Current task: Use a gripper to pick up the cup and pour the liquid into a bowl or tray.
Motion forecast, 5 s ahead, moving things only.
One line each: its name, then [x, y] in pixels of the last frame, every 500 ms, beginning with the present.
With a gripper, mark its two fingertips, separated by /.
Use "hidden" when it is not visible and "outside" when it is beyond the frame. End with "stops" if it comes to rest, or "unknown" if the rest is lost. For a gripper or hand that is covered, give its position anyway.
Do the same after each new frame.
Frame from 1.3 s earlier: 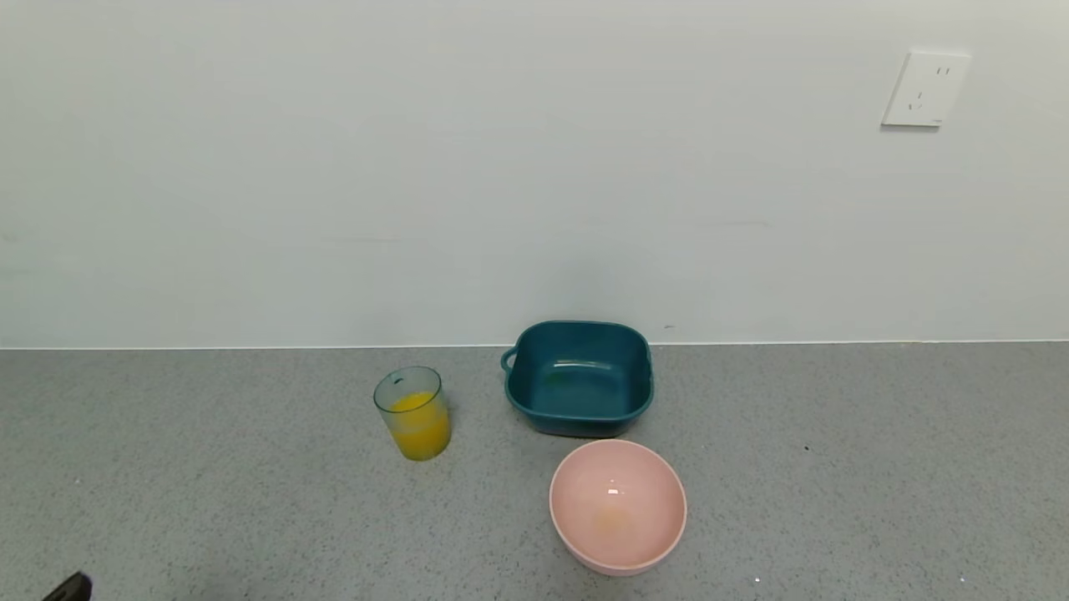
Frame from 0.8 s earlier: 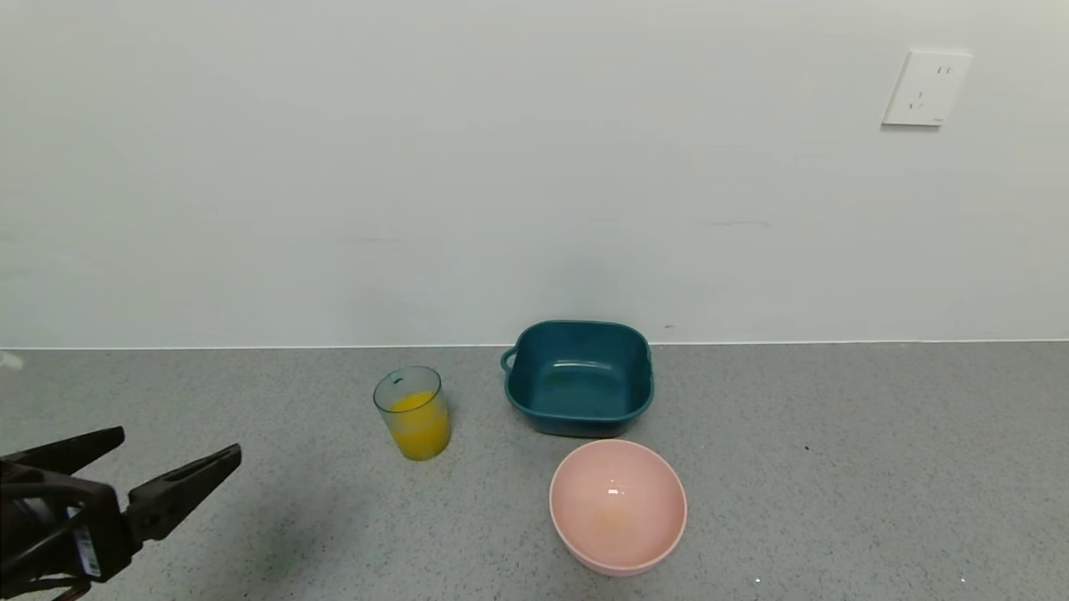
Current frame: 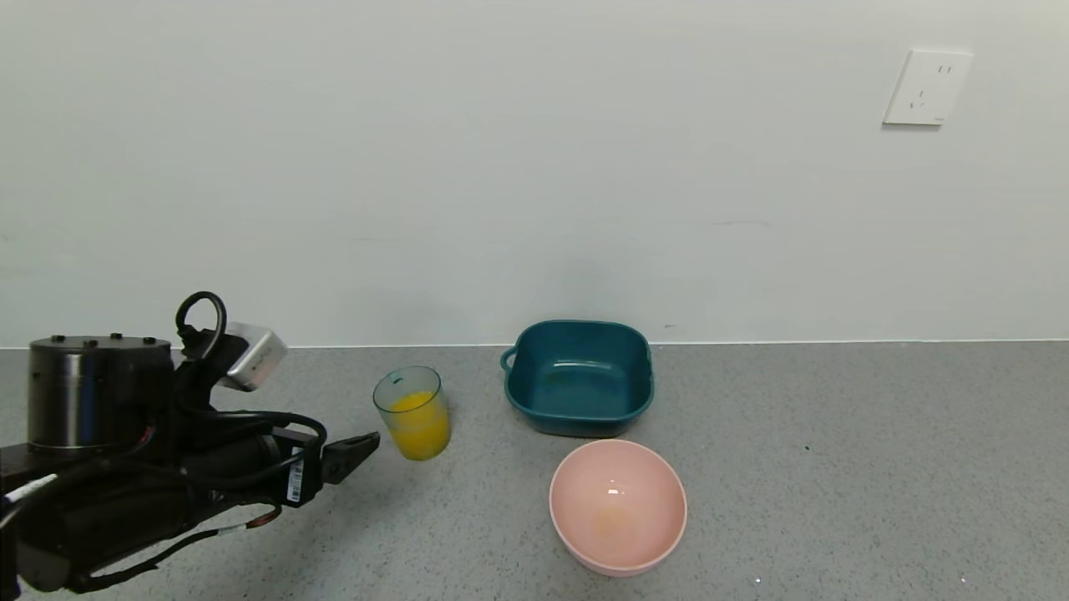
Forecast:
translucent blue cup: [413, 414] [413, 414] [413, 414] [413, 414] [413, 414] [414, 410] [416, 406] [415, 404] [420, 376] [430, 348] [458, 327]
robot's left gripper: [278, 417]/[364, 434] [325, 409]/[402, 425] [352, 408]/[423, 419] [369, 416]/[437, 426] [382, 413]/[446, 421] [388, 406]/[450, 414] [395, 405]/[443, 411] [392, 408]/[439, 414] [386, 389]/[435, 396] [397, 348]/[446, 361] [425, 314]/[473, 333]

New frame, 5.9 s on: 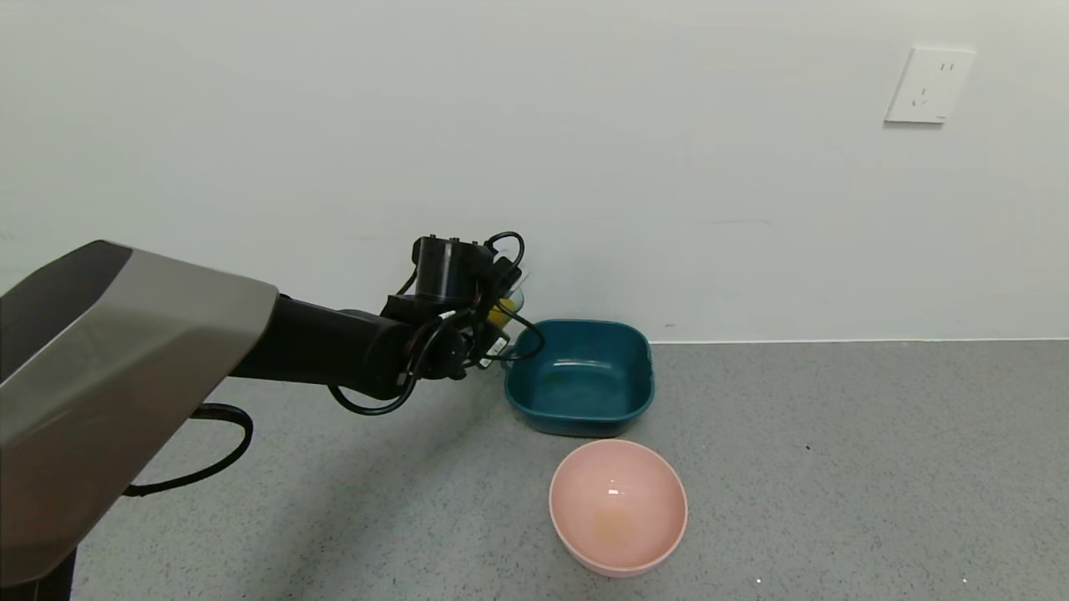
robot's left gripper: [451, 298]/[491, 329] [459, 291]/[491, 329] [463, 291]/[485, 334] [468, 285]/[482, 332] [469, 283]/[476, 331] [472, 282]/[469, 331] [479, 280]/[467, 329] [482, 279]/[469, 328] [477, 275]/[481, 326] [465, 298]/[491, 343] [431, 315]/[480, 344]

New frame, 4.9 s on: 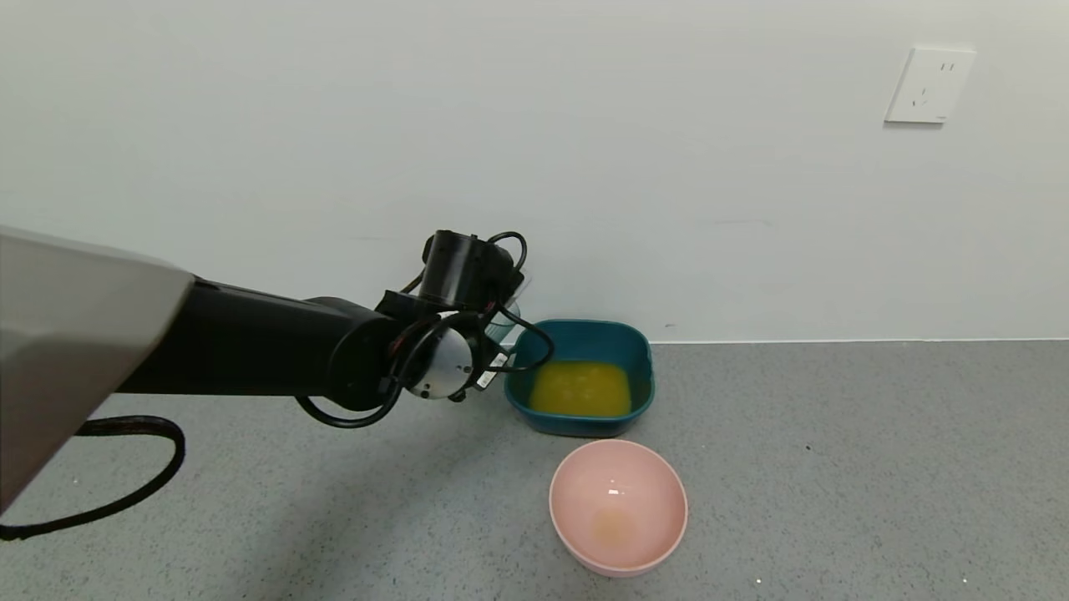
translucent blue cup: [478, 329] [429, 328] [396, 340] [383, 348] [388, 361] [401, 384] [407, 396] stops
robot's left gripper: [436, 314]/[483, 346] [386, 327]/[444, 341] [361, 337]/[421, 339] [348, 349]/[407, 349] [358, 363]/[414, 364] [372, 388]/[425, 389] [379, 400]/[430, 403] [380, 401]/[431, 403] [382, 404]/[432, 407] stops

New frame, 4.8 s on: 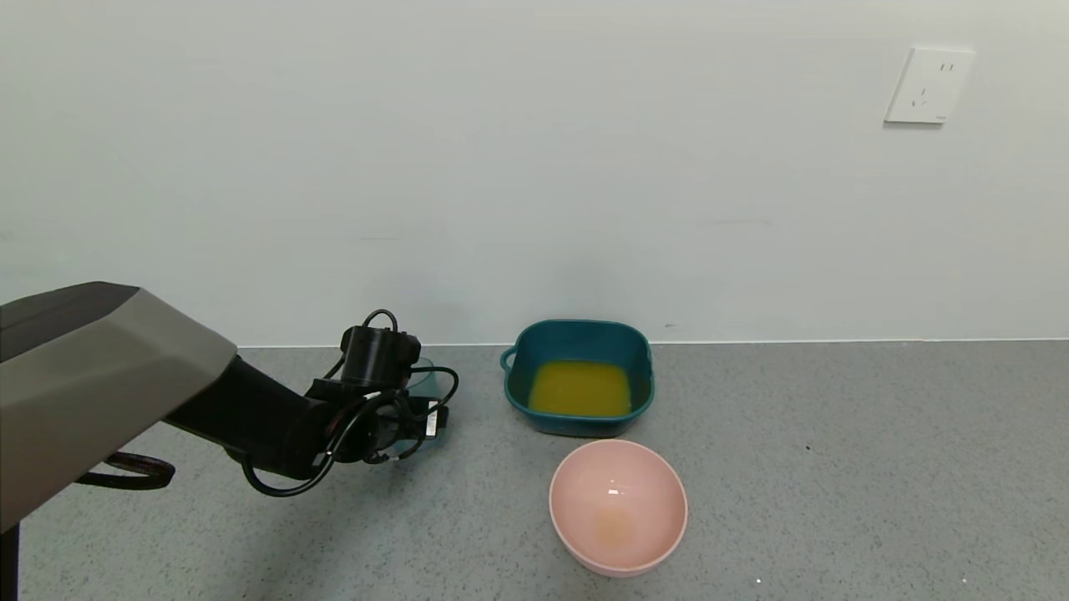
robot's left gripper: [377, 406]/[437, 408] [372, 405]/[438, 408] [358, 407]/[429, 411] [332, 414]/[411, 418] [304, 424]/[393, 429] [317, 433]/[404, 438] [285, 459]/[372, 473] [237, 488]/[328, 509] [191, 504]/[279, 531] [130, 571]/outside outside

